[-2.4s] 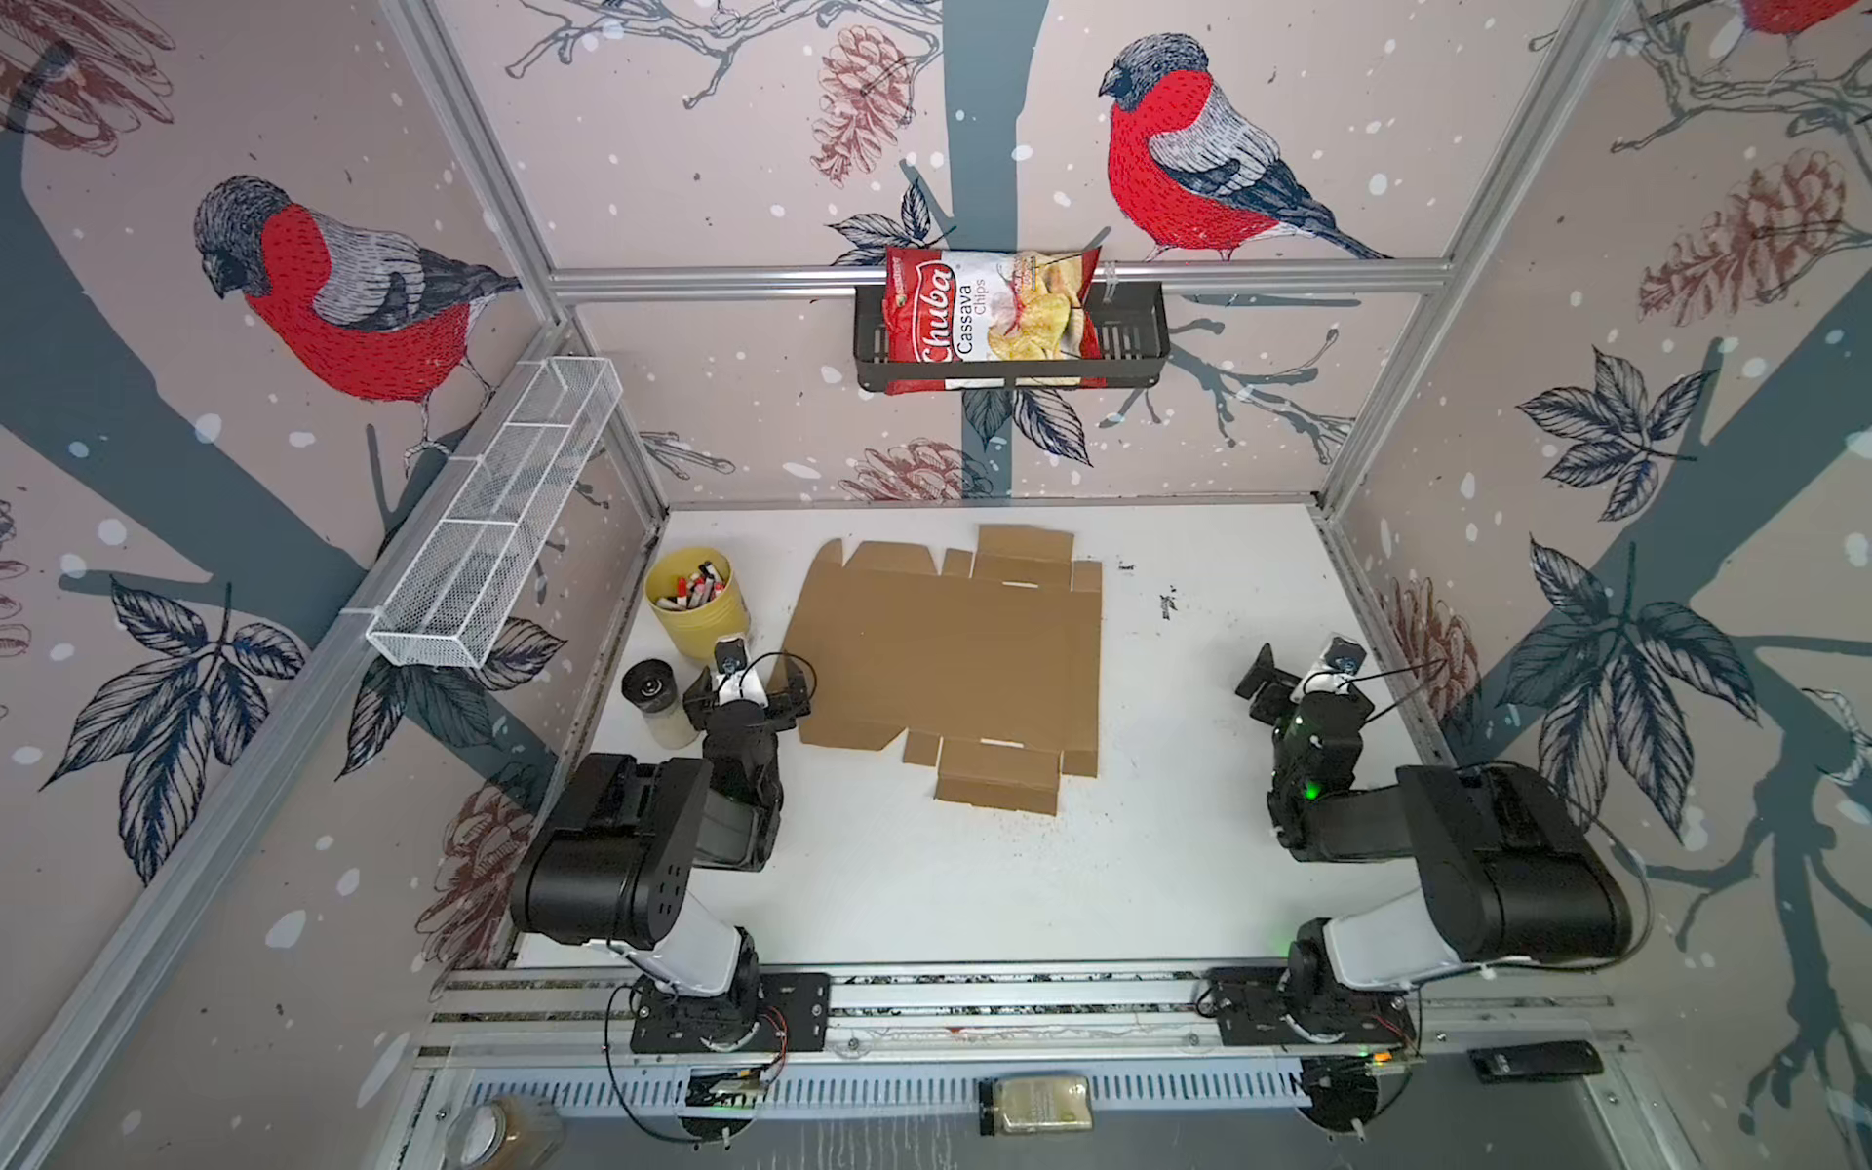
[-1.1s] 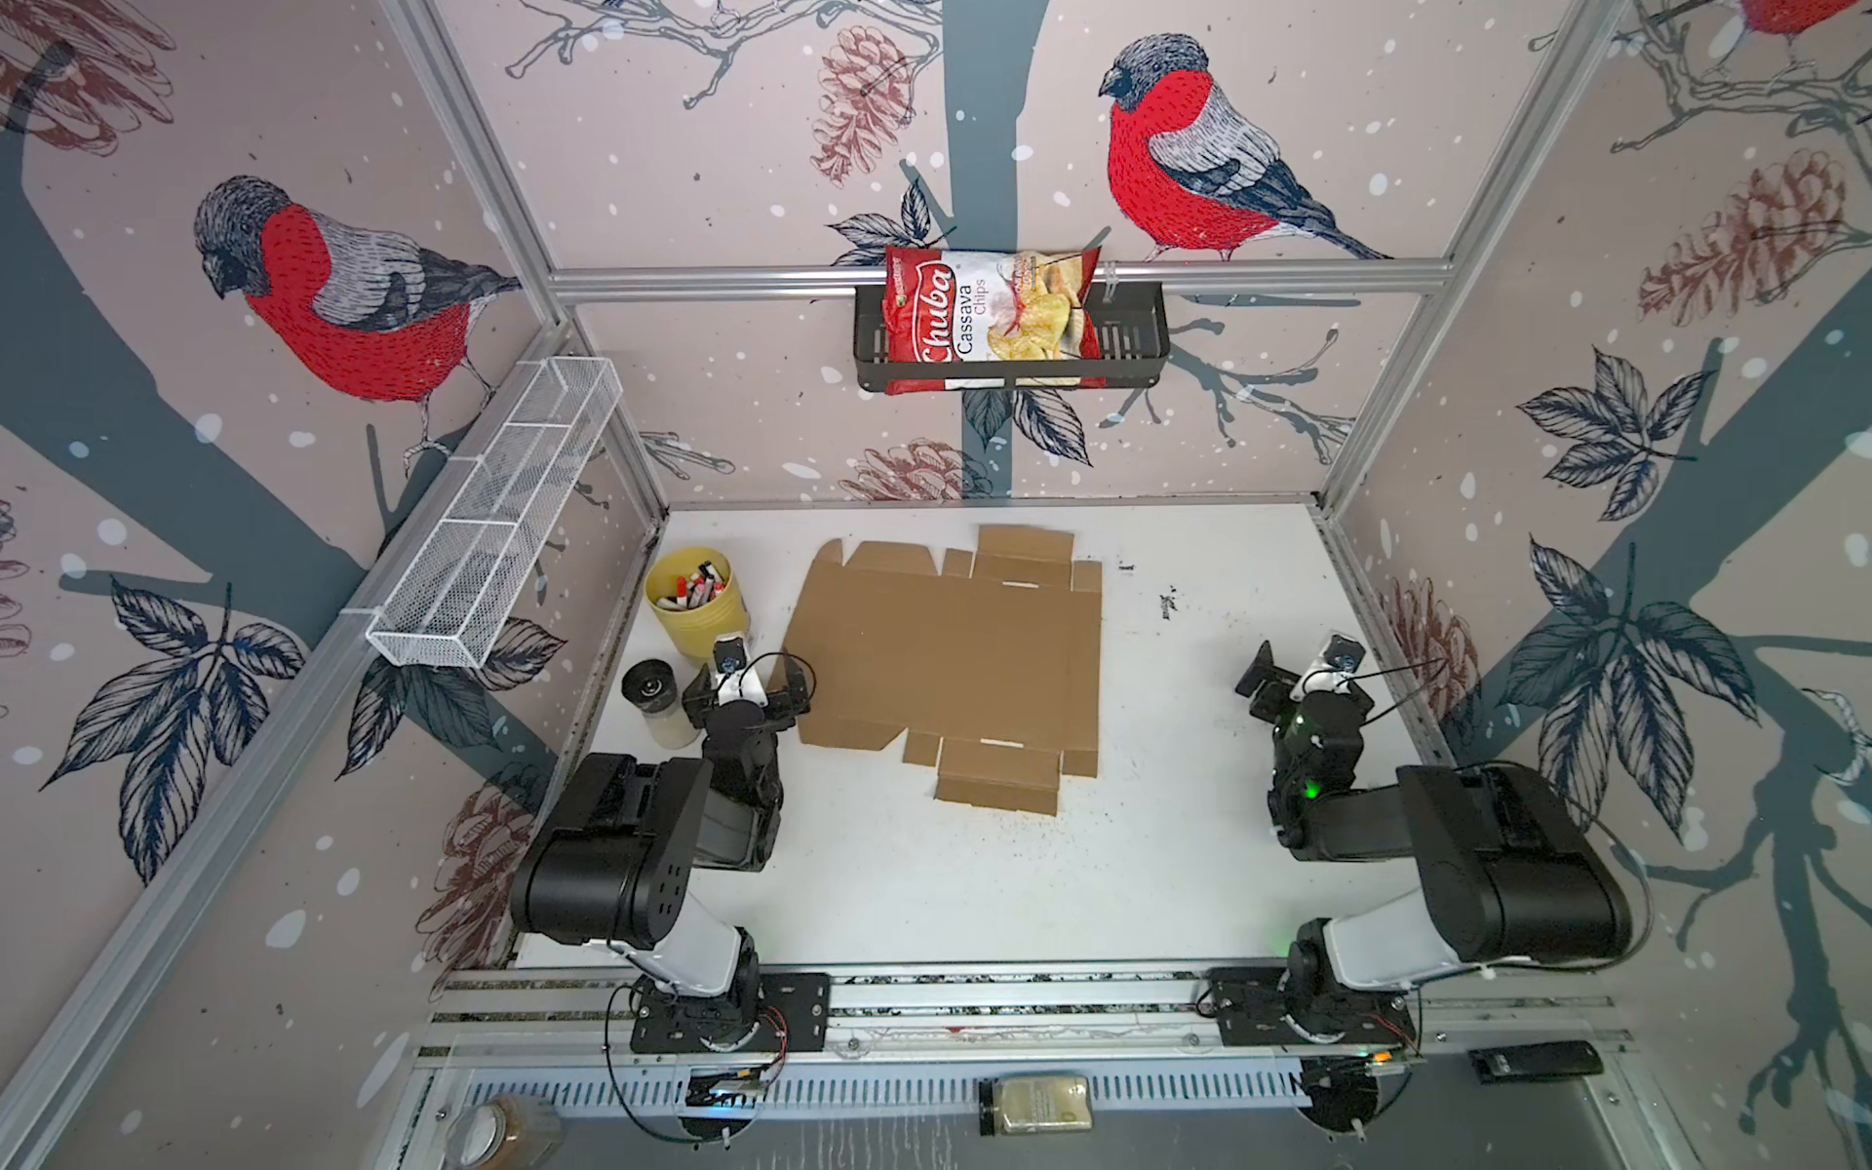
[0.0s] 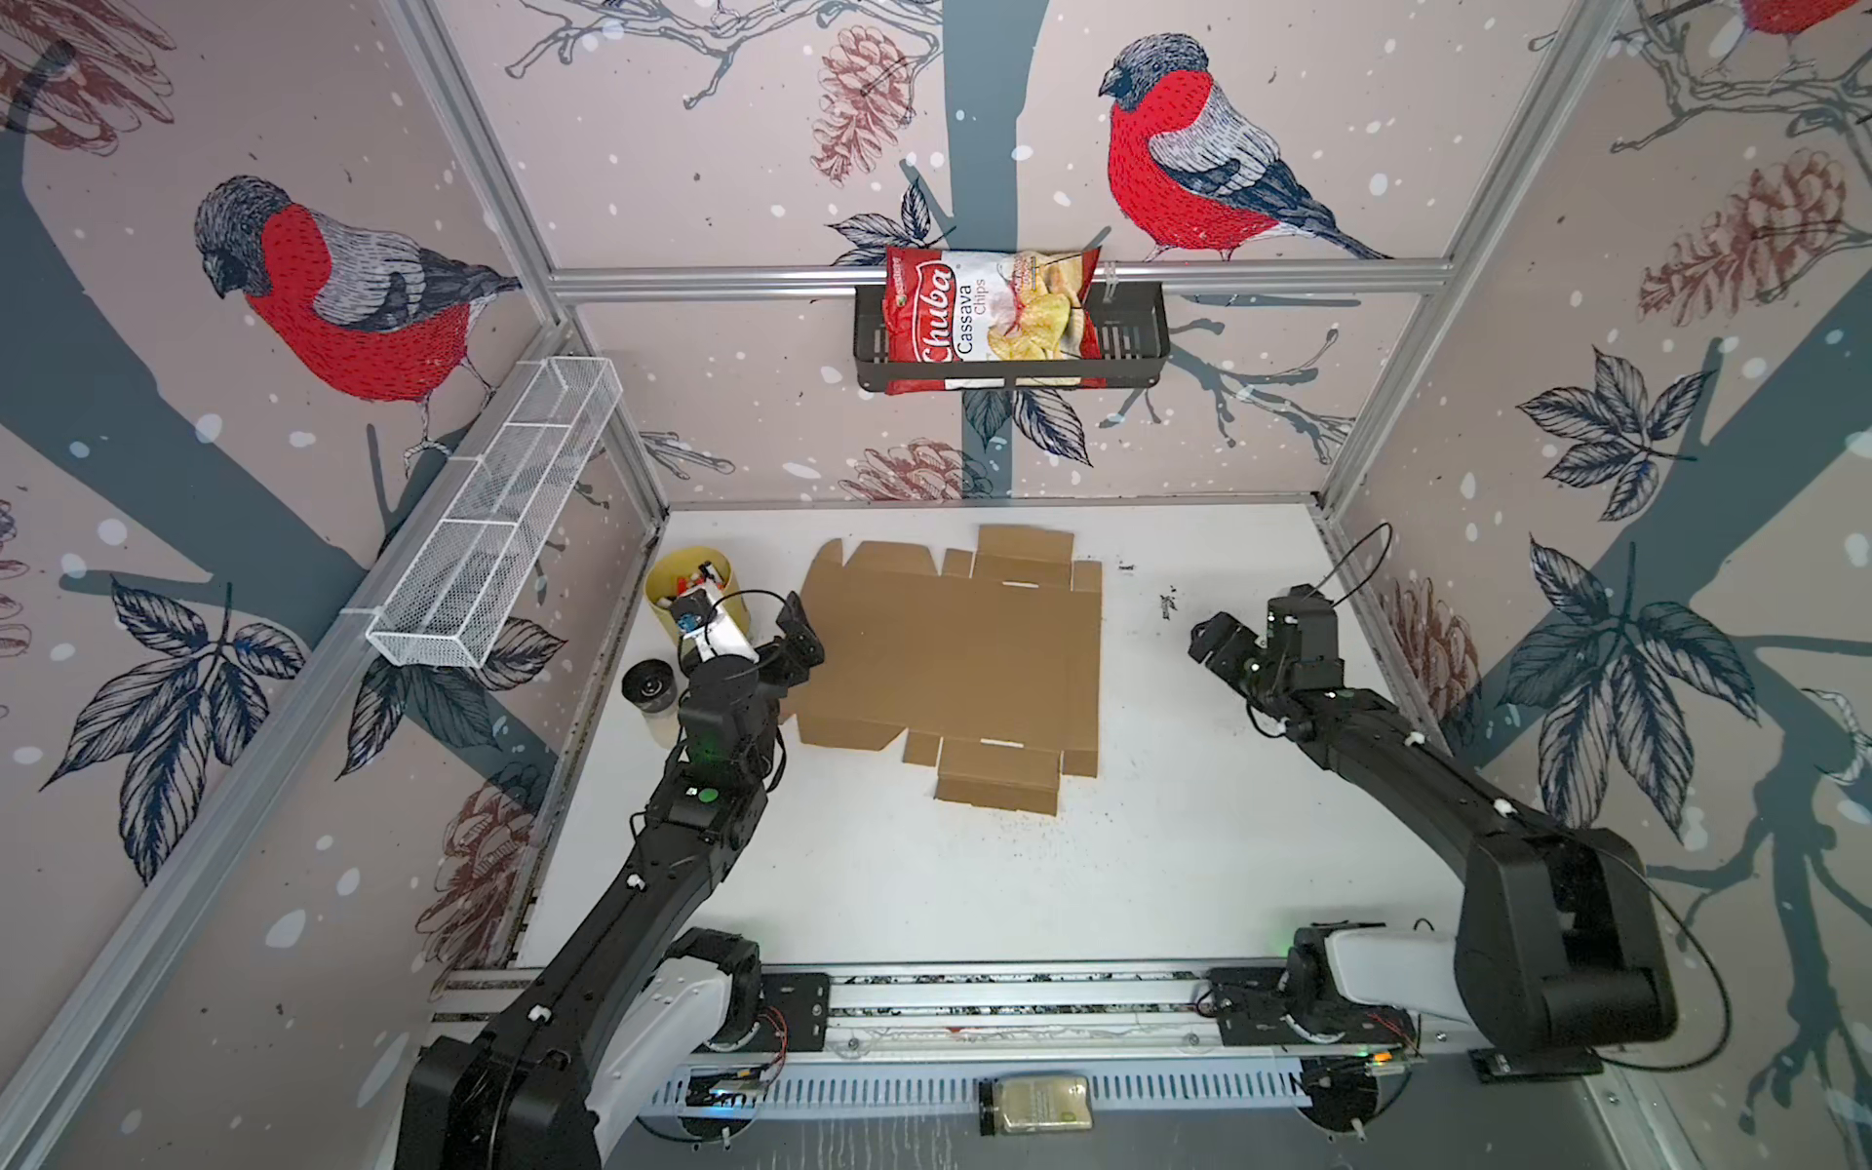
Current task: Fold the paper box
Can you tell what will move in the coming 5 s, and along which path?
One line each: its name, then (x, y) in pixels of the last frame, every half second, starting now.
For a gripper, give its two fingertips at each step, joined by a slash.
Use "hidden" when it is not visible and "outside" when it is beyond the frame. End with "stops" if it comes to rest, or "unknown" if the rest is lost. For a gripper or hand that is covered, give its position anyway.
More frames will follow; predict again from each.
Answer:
brown cardboard box: (948, 661) (948, 661) (948, 661) (951, 658) (939, 667) (965, 687) (992, 708) (1000, 715) (995, 712) (987, 718) (975, 735)
robot's left gripper: (727, 622)/(793, 595) (890, 662)/(942, 658) (920, 685)/(963, 680) (929, 709)/(966, 703) (933, 731)/(968, 724) (954, 720)/(993, 719) (944, 697)/(988, 698) (966, 694)/(1007, 696) (961, 725)/(1001, 727) (965, 754)/(1003, 756) (979, 747)/(1019, 751)
robot's right gripper: (1196, 630)/(1243, 666) (1113, 691)/(1139, 712) (1092, 689)/(1118, 711) (1072, 681)/(1092, 697) (1064, 678)/(1072, 684) (1106, 724)/(1109, 725) (1137, 737)/(1158, 751) (1144, 699)/(1171, 722) (1127, 694)/(1148, 706) (1120, 698)/(1135, 706) (1112, 679)/(1113, 679)

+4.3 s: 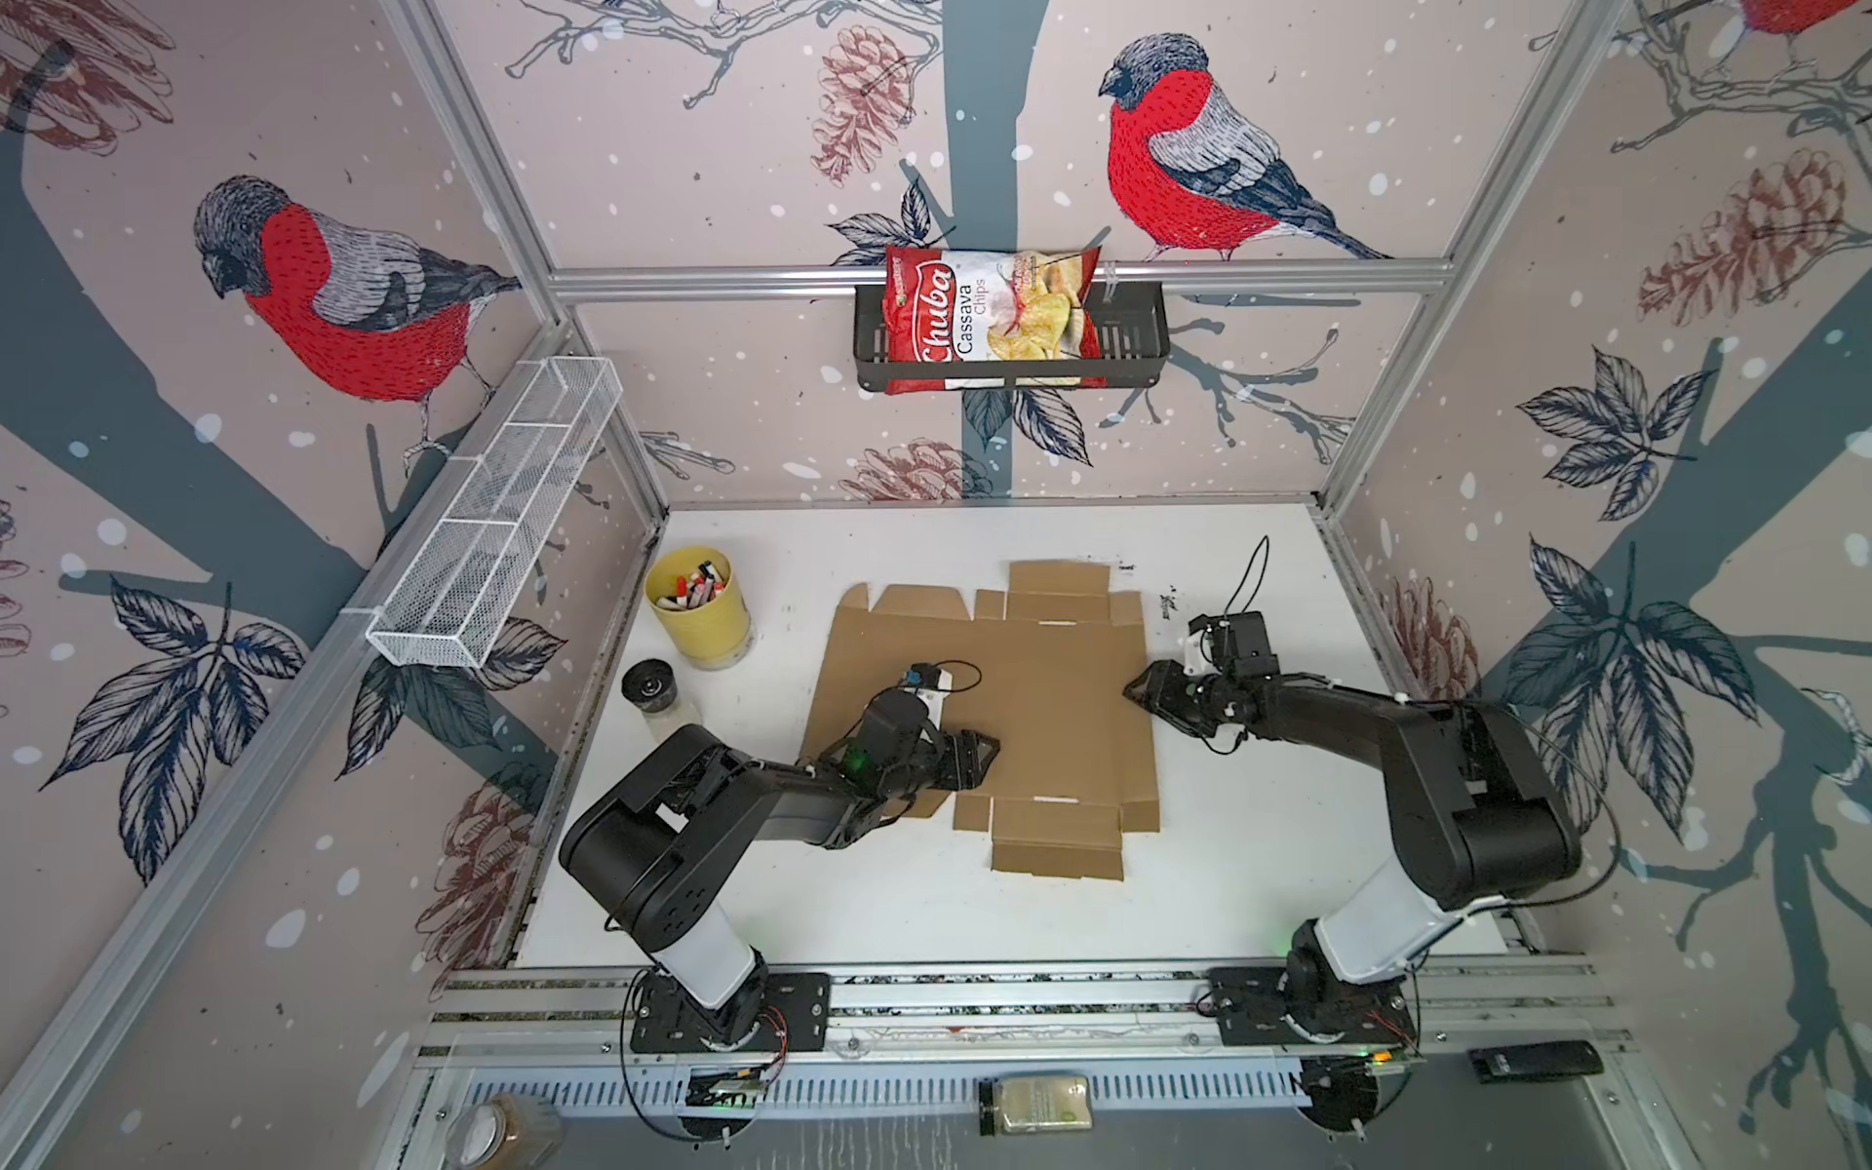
brown cardboard box: (992, 711) (979, 728) (967, 745) (971, 750) (986, 747) (1000, 744) (1002, 751) (1001, 762) (1000, 772) (1000, 784) (997, 793)
robot's left gripper: (959, 745)/(997, 746) (977, 773)/(1014, 775) (933, 673)/(978, 678) (897, 612)/(945, 622) (911, 575)/(953, 596) (897, 564)/(934, 588) (902, 556)/(934, 581) (923, 544)/(957, 559) (977, 523)/(1012, 523) (998, 556)/(1031, 554) (1006, 594)/(1037, 591)
robot's right gripper: (1125, 693)/(1151, 708) (1118, 685)/(1123, 686) (1098, 658)/(1100, 657) (1085, 665)/(1086, 664) (1088, 640)/(1090, 639) (1091, 625)/(1092, 623) (1094, 630)/(1096, 629) (1094, 633)/(1095, 631) (1087, 645)/(1088, 643) stops

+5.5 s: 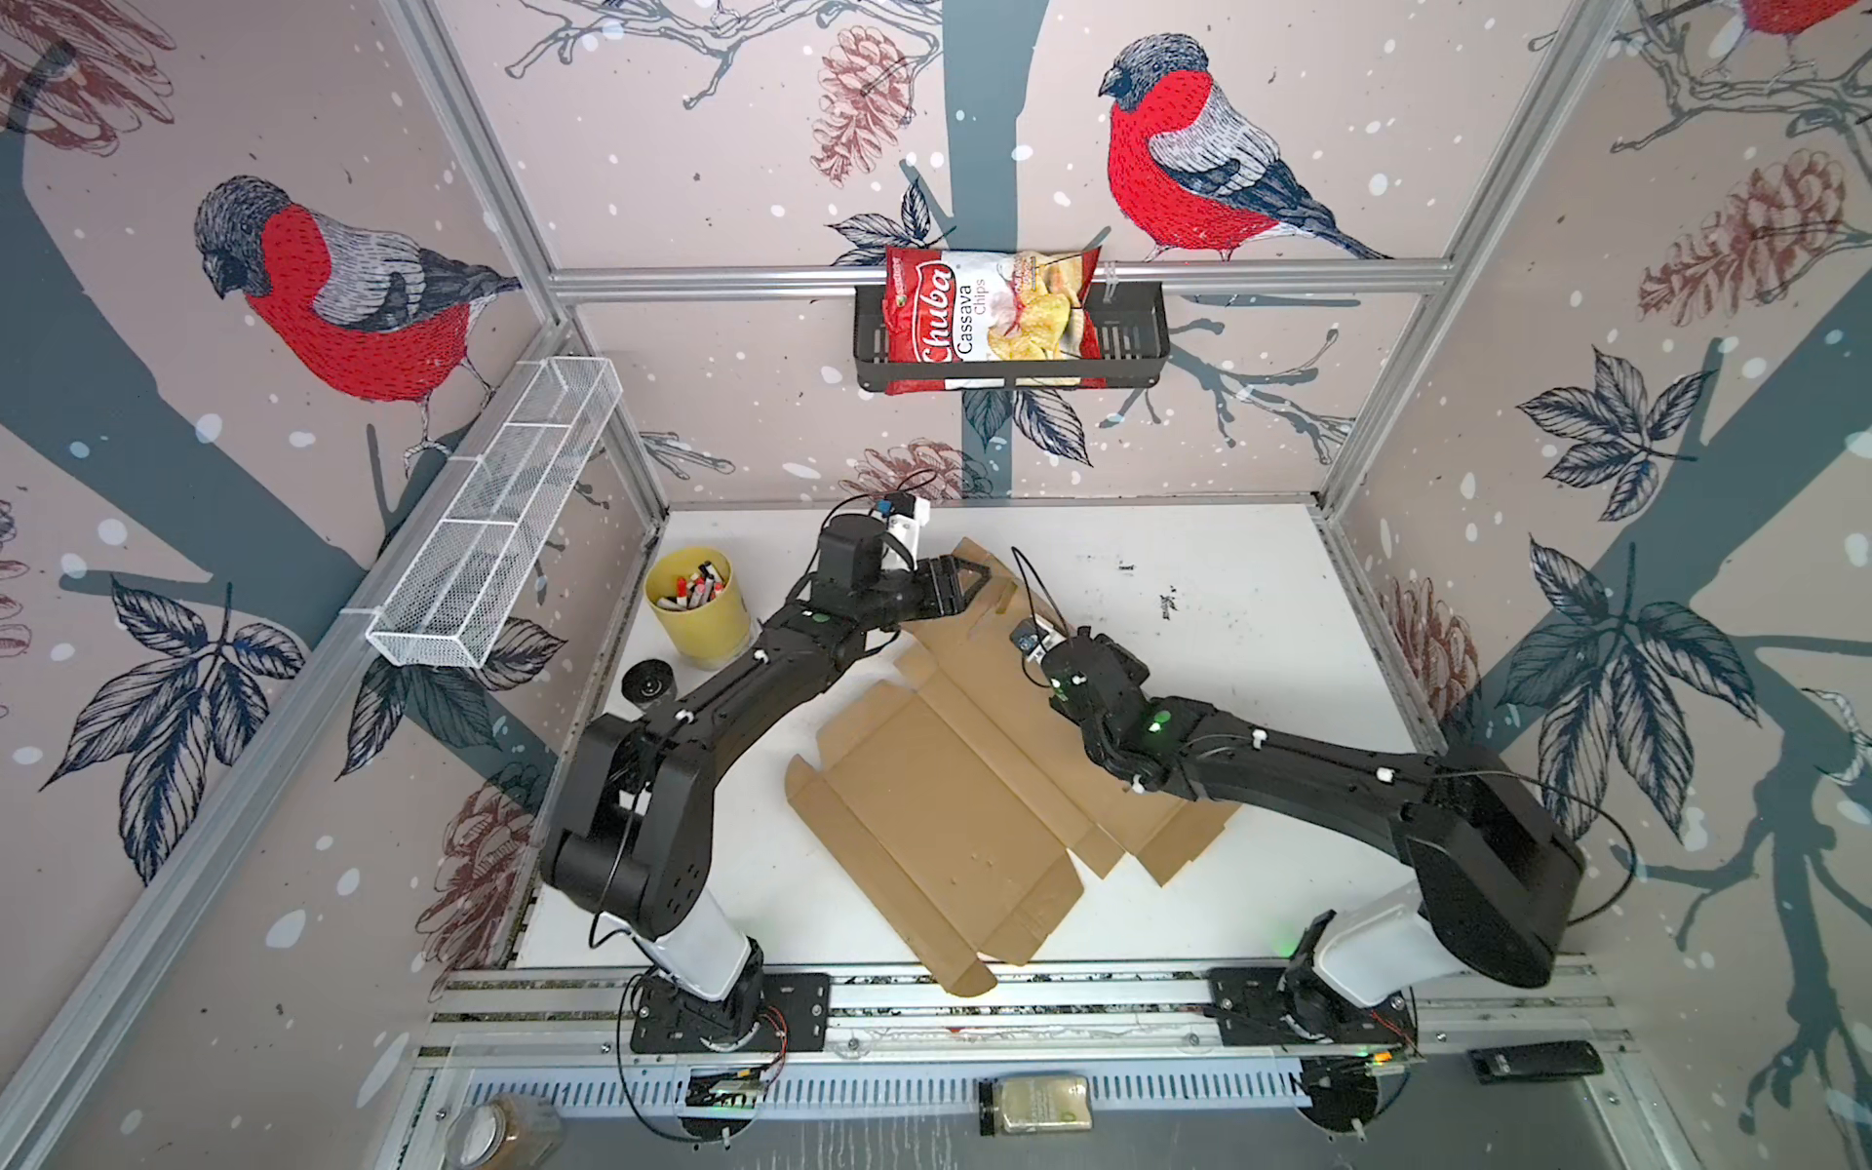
brown cardboard box: (997, 772) (1006, 772) (1006, 772) (1011, 773) (1016, 775) (1021, 779) (1021, 786) (1021, 793) (1028, 787) (1035, 781) (1041, 775)
robot's left gripper: (955, 575)/(986, 570) (886, 648)/(921, 637) (907, 659)/(943, 657) (898, 660)/(939, 657) (940, 665)/(967, 664) (945, 655)/(980, 657) (887, 594)/(926, 605) (908, 583)/(936, 601) (938, 588)/(939, 589) (976, 579)/(977, 580) (984, 601)/(985, 602)

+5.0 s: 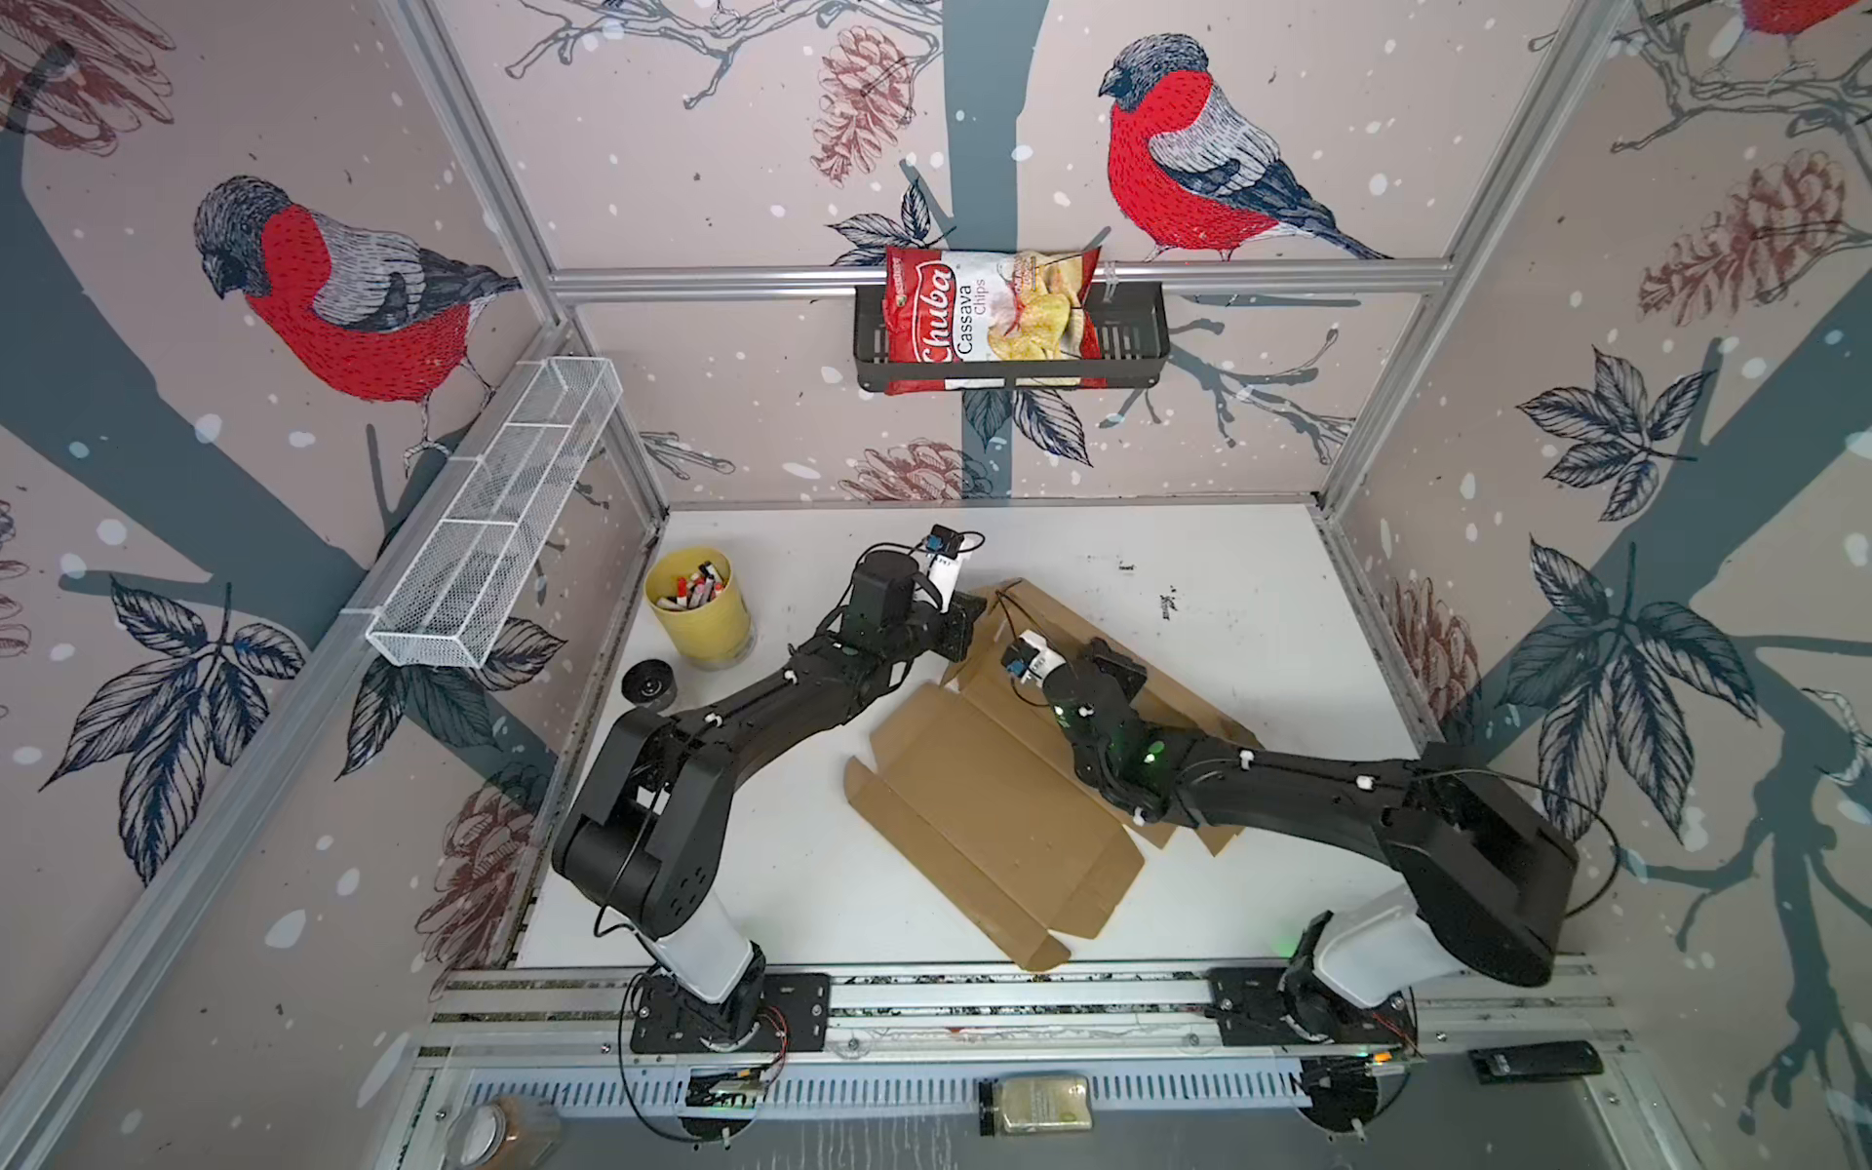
robot's left gripper: (984, 601)/(985, 602) (953, 612)/(956, 614) (960, 634)/(965, 635) (947, 625)/(964, 630) (889, 567)/(919, 575) (932, 602)/(961, 607) (943, 646)/(975, 658) (949, 632)/(980, 651) (962, 634)/(988, 652) stops

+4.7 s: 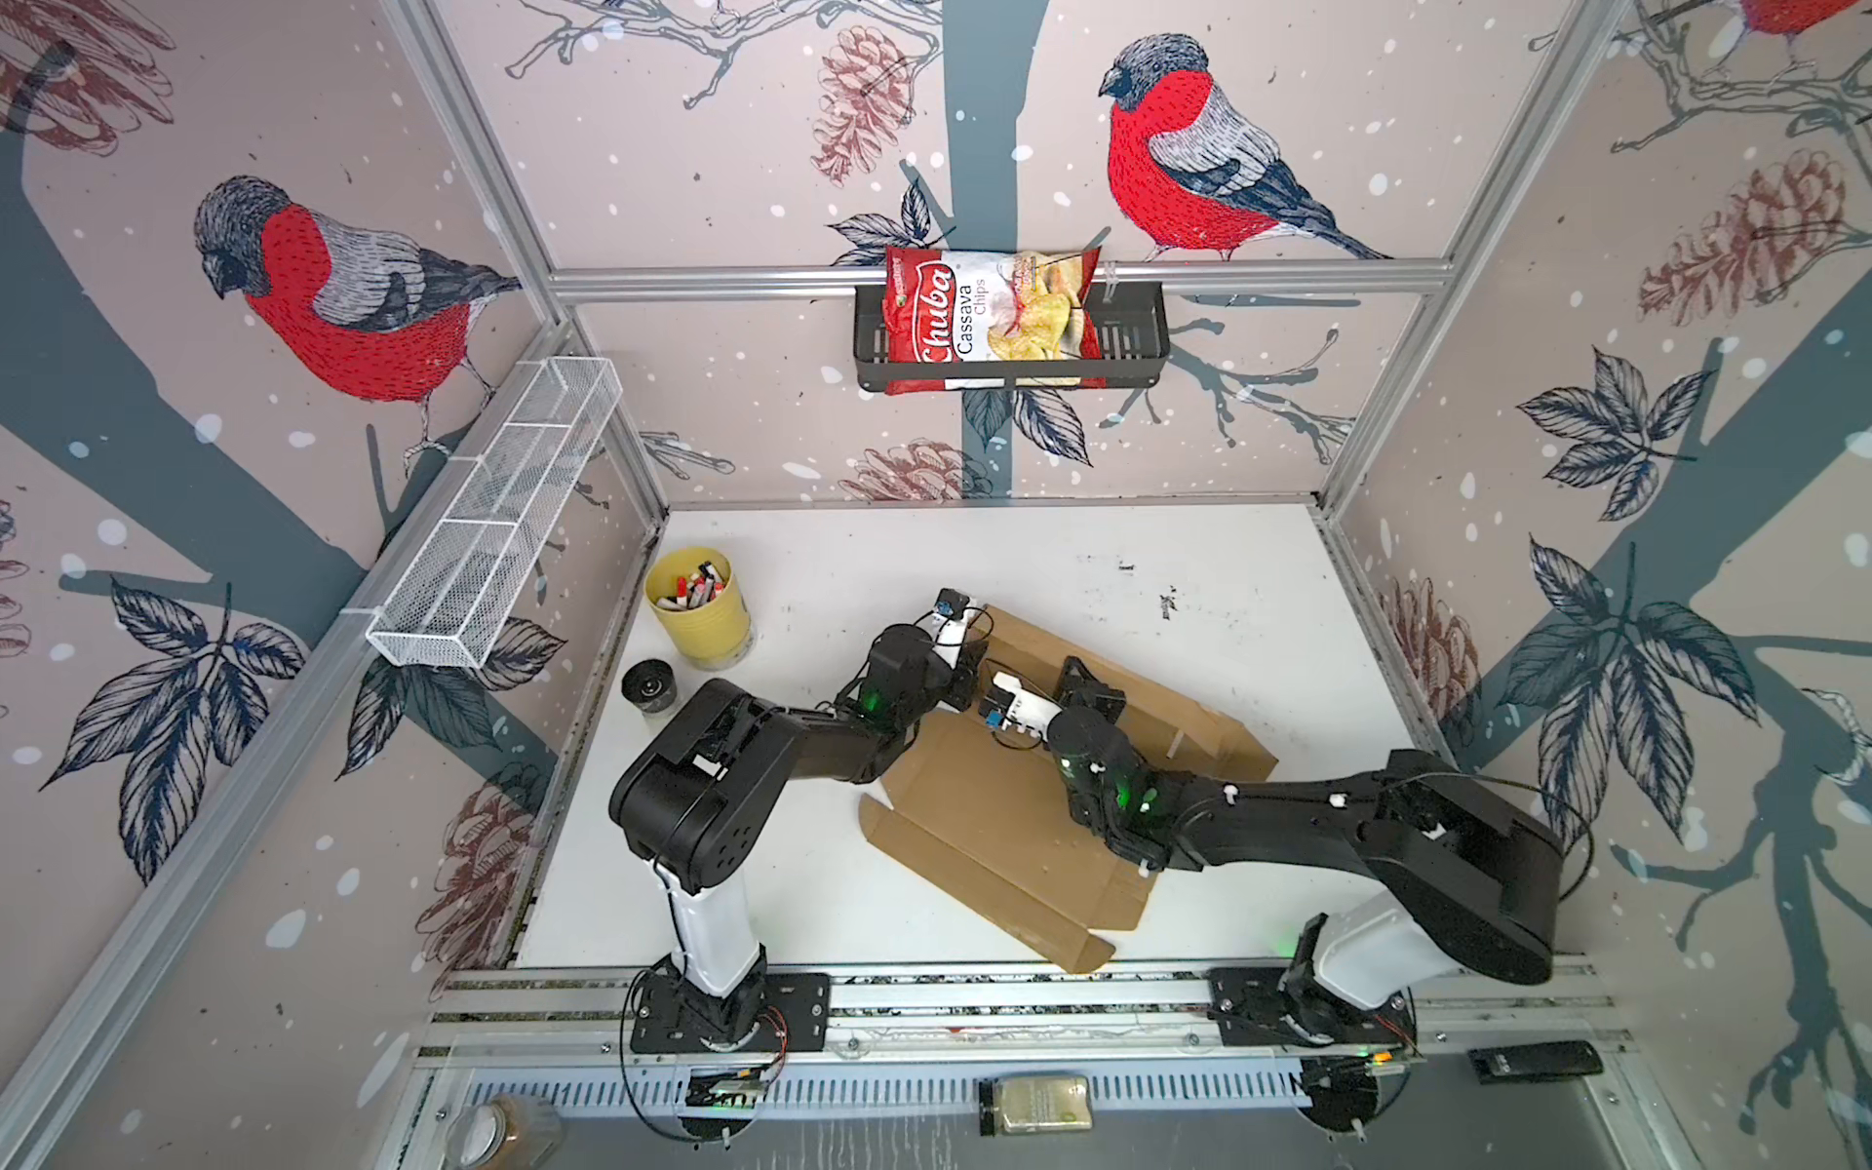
robot's left gripper: (968, 635)/(983, 643) (959, 630)/(985, 642) (957, 621)/(977, 630) (962, 626)/(976, 632) (936, 646)/(970, 661) (948, 659)/(964, 665) (948, 669)/(955, 673) (943, 668)/(950, 672) (943, 668)/(951, 672) (928, 664)/(949, 674) (944, 641)/(960, 649)
robot's right gripper: (1071, 662)/(1072, 661) (1072, 662)/(1072, 661) (1069, 662)/(1070, 660) (1067, 661)/(1068, 660) (1067, 662)/(1067, 660) (1065, 662)/(1066, 661) (1033, 660)/(1058, 626) (1050, 570)/(1082, 558) (997, 619)/(1027, 618) (981, 642)/(1009, 640) (982, 641)/(1010, 638)

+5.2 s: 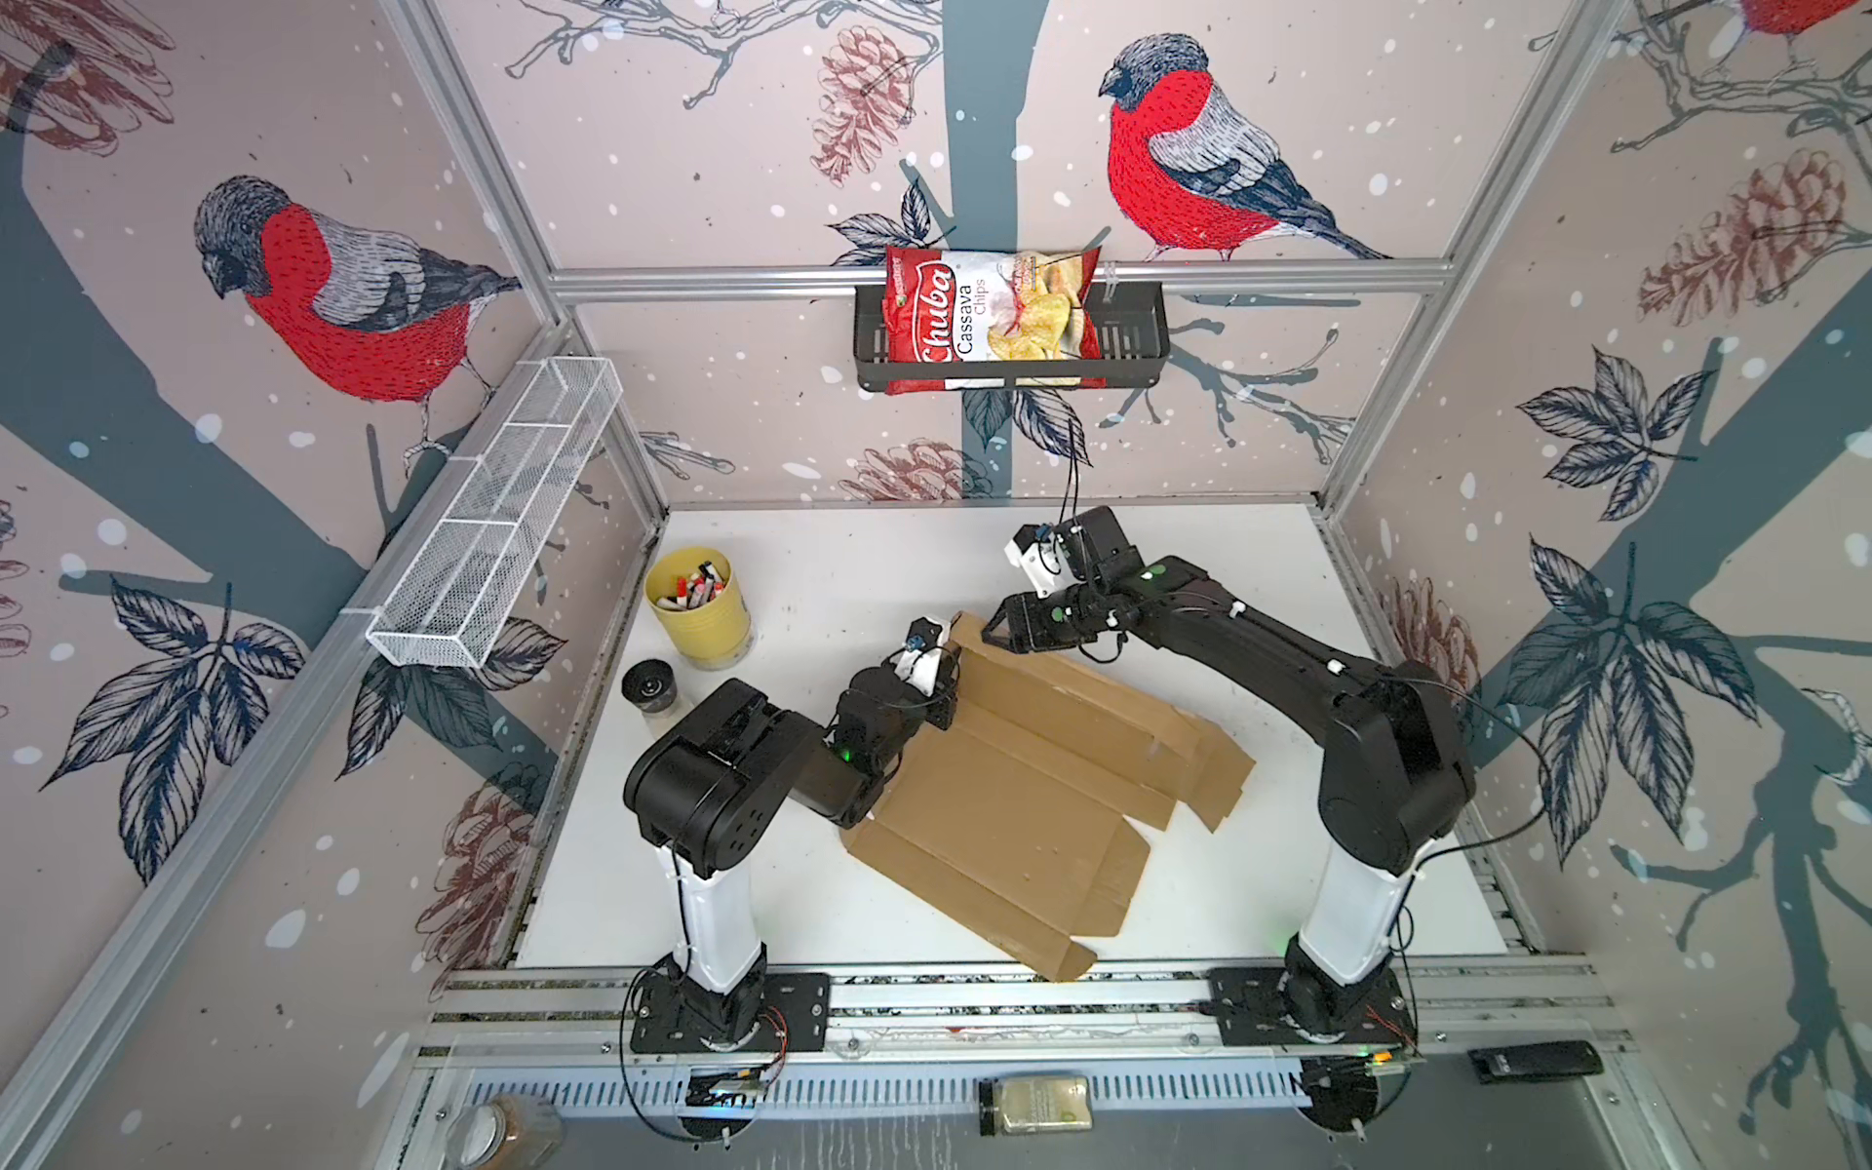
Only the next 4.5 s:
brown cardboard box: (1033, 793) (1019, 785) (1005, 764) (1000, 766) (1000, 766) (997, 762) (999, 758) (1005, 759) stops
robot's left gripper: (951, 646)/(956, 648) (913, 657)/(916, 658) (877, 671)/(880, 671) (876, 674)/(879, 674) (876, 675)/(879, 675) (866, 672)/(869, 672) (868, 669)/(871, 669) (878, 668)/(881, 668) stops
robot's right gripper: (985, 636)/(1012, 634) (1037, 591)/(1071, 593) (1096, 627)/(1136, 639) (1070, 650)/(1107, 661) (1066, 651)/(1090, 659) (1103, 616)/(1136, 631) (1123, 710)/(1147, 719) stops

